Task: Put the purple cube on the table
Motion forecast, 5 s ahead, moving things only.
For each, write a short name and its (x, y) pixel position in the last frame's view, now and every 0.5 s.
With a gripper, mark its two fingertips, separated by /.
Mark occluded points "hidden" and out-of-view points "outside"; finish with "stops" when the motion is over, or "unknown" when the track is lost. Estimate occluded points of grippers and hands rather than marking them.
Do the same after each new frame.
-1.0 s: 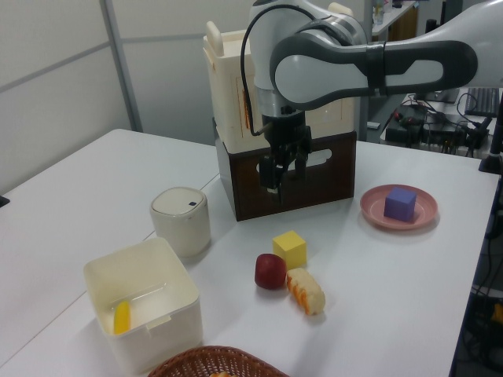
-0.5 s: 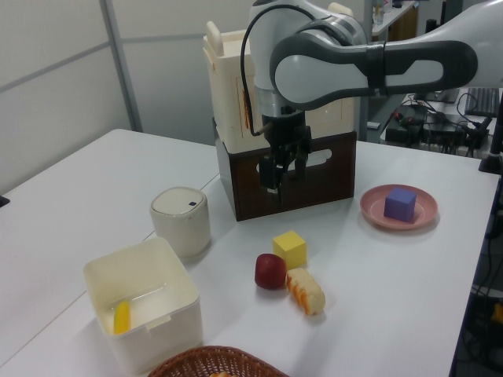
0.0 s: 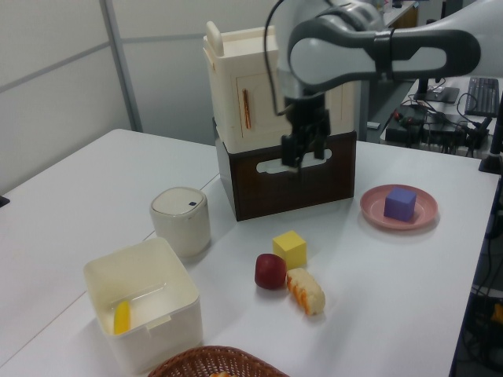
purple cube: (400, 204) (400, 204) (400, 204) (400, 204) (400, 204) (401, 204) (396, 199) (359, 195) (328, 220) (316, 235) (320, 237)
gripper: (317, 161)/(296, 181) (365, 141)/(348, 159) (415, 139)/(403, 155) (430, 164)/(420, 182) (425, 188)/(414, 206) (405, 195)/(393, 212) (397, 199)/(389, 210) (363, 188)/(353, 199) (317, 213)/(304, 226) (303, 221)/(285, 243) (279, 203)/(262, 228)

